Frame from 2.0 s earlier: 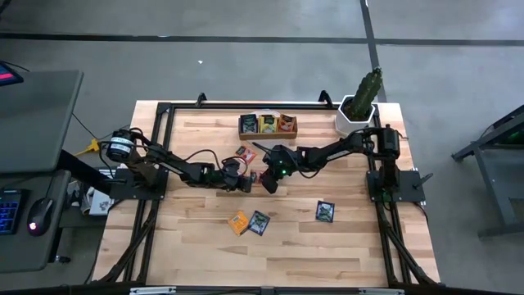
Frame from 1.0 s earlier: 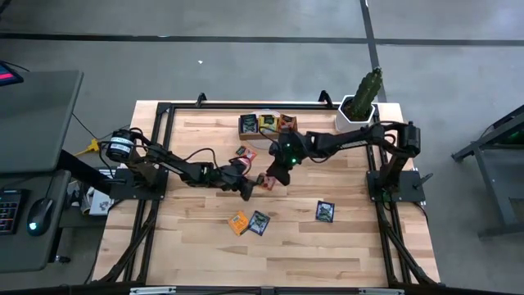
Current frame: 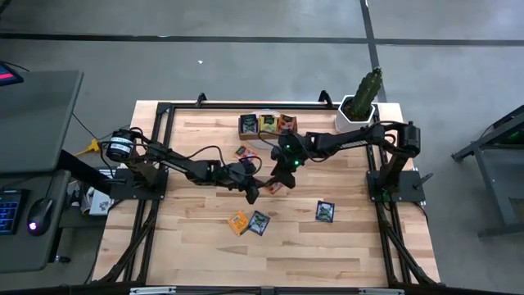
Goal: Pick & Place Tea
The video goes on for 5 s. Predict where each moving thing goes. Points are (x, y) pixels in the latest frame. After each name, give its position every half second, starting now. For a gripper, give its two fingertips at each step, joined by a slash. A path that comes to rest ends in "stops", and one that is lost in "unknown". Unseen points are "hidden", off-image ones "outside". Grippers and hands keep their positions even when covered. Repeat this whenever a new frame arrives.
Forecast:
red tea packet: (274, 186) (275, 189) (273, 185) (275, 160) (282, 123) (283, 123) stops
robot's left gripper: (265, 184)/(265, 184) (265, 184)/(265, 184) (257, 174)/(258, 176) (236, 164)/(238, 167) (238, 173)/(240, 176) (238, 173)/(239, 177) (238, 174)/(239, 177) (239, 174)/(240, 177) (237, 170)/(238, 173) (232, 158)/(234, 160) (230, 153)/(231, 155)
robot's right gripper: (271, 182)/(271, 176) (271, 186)/(271, 186) (271, 185)/(271, 185) (268, 148)/(268, 148) (280, 116)/(280, 116) (283, 116)/(283, 116) (285, 118)/(285, 118) (287, 118)/(287, 118) (285, 119)/(288, 114) (270, 138)/(270, 138) (249, 160)/(249, 160)

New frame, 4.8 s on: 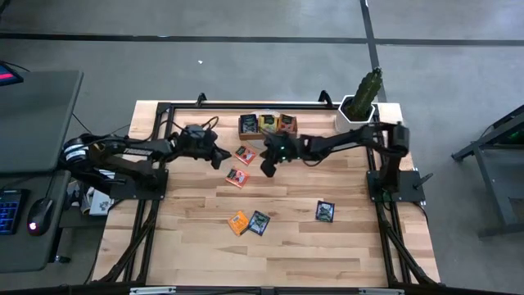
red tea packet: (246, 154) (246, 154) (245, 154) (244, 156) (242, 159) (241, 162) (241, 164) (241, 165) (241, 166) (242, 163) (245, 155)
robot's left gripper: (230, 154)/(232, 155) (229, 157)/(230, 159) (230, 157)/(232, 159) (230, 155)/(232, 157) (228, 159)/(230, 160) (230, 162)/(235, 164) (233, 165)/(238, 167) (236, 164)/(238, 165) (237, 164)/(237, 164) (239, 158)/(239, 158) (241, 152)/(241, 152)
robot's right gripper: (260, 155)/(260, 155) (245, 160)/(245, 160) (249, 155)/(249, 155) (252, 161)/(252, 161) (250, 166)/(250, 166) (248, 166)/(248, 166) (245, 165)/(245, 165) (245, 166)/(245, 166) (244, 169)/(244, 169) (243, 160)/(243, 159) (245, 152)/(248, 147)

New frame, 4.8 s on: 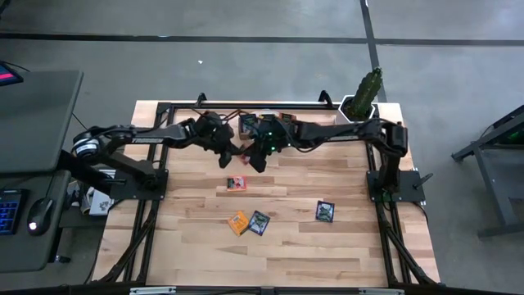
red tea packet: (245, 155) (246, 155) (248, 156) (248, 155) (249, 153) (261, 135) (273, 123) (282, 122) stops
robot's left gripper: (242, 153)/(242, 153) (242, 152)/(242, 152) (244, 152)/(244, 152) (246, 152)/(246, 152) (245, 149)/(245, 151) (232, 136)/(235, 149) (215, 141)/(218, 153) (226, 144)/(227, 156) stops
robot's right gripper: (244, 154)/(245, 151) (247, 151)/(250, 143) (247, 154)/(249, 147) (248, 151)/(248, 150) (248, 149)/(248, 149) (257, 146)/(257, 146) (275, 124)/(275, 124) (283, 115)/(283, 115) (287, 114)/(287, 114) stops

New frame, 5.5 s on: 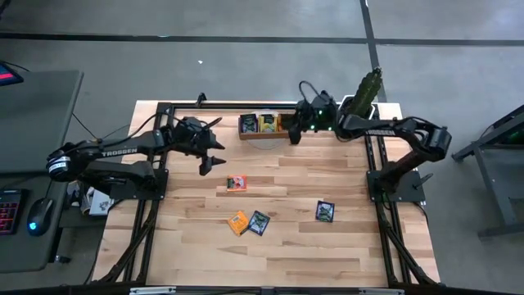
red tea packet: (237, 183) (237, 183) (237, 183) (237, 183) (237, 183) (235, 185) (233, 187) (233, 187) (235, 184) (240, 178) (245, 172)
robot's left gripper: (225, 149)/(226, 161) (223, 167)/(224, 179) (220, 177)/(224, 186) (212, 181)/(219, 187) (217, 182)/(225, 186) (219, 181)/(227, 185) (223, 183)/(231, 185) (225, 187)/(231, 188) (227, 190)/(227, 190) (231, 189)/(231, 189) (240, 176)/(240, 176)
robot's right gripper: (278, 124)/(280, 120) (263, 154)/(263, 153) (246, 178)/(246, 178) (243, 184)/(243, 184) (243, 185)/(243, 185) (244, 190)/(244, 190) (243, 193)/(243, 193) (242, 192)/(242, 192) (242, 192)/(242, 192) (241, 184)/(241, 184) (244, 170)/(244, 167)

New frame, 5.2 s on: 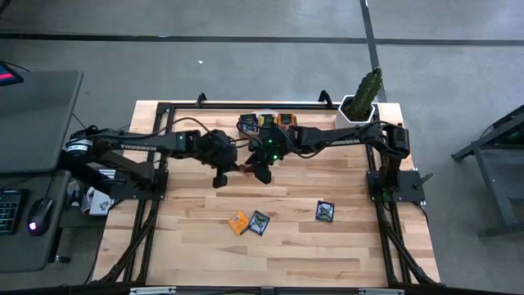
red tea packet: (246, 170) (246, 168) (246, 167) (248, 164) (256, 155) (267, 135) (281, 124) (286, 123) stops
robot's left gripper: (239, 169)/(239, 170) (238, 166)/(238, 166) (239, 166)/(239, 166) (238, 163)/(238, 163) (229, 151)/(230, 161) (215, 147)/(218, 159) (219, 150)/(221, 162) stops
robot's right gripper: (245, 171)/(245, 165) (241, 167)/(242, 159) (241, 164)/(241, 162) (240, 162)/(240, 162) (249, 163)/(249, 163) (264, 131)/(264, 131) (281, 111)/(281, 111) (289, 111)/(289, 111) (286, 114)/(286, 114) stops

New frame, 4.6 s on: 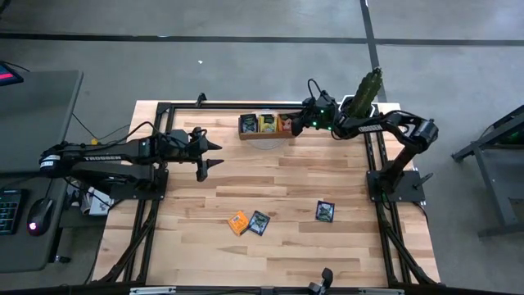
dark green tea packet: (325, 211) (325, 211) (325, 211) (325, 211) (325, 211) (325, 211) (325, 211) (325, 211) (313, 205) (294, 187) (289, 178)
robot's left gripper: (222, 148)/(224, 160) (222, 148)/(224, 160) (222, 148)/(224, 160) (223, 149)/(225, 160) (242, 157)/(242, 168) (254, 176)/(254, 187) (260, 181)/(260, 192) (260, 181)/(260, 192) (260, 181)/(260, 192) (260, 180)/(260, 191) (250, 171)/(255, 178)
robot's right gripper: (287, 115)/(287, 115) (286, 115)/(286, 115) (285, 118)/(288, 116) (288, 123)/(291, 119) (310, 164)/(310, 164) (333, 194)/(333, 194) (331, 210)/(331, 210) (325, 213)/(325, 213) (318, 218)/(318, 218) (296, 182)/(296, 182) (288, 177)/(288, 177)

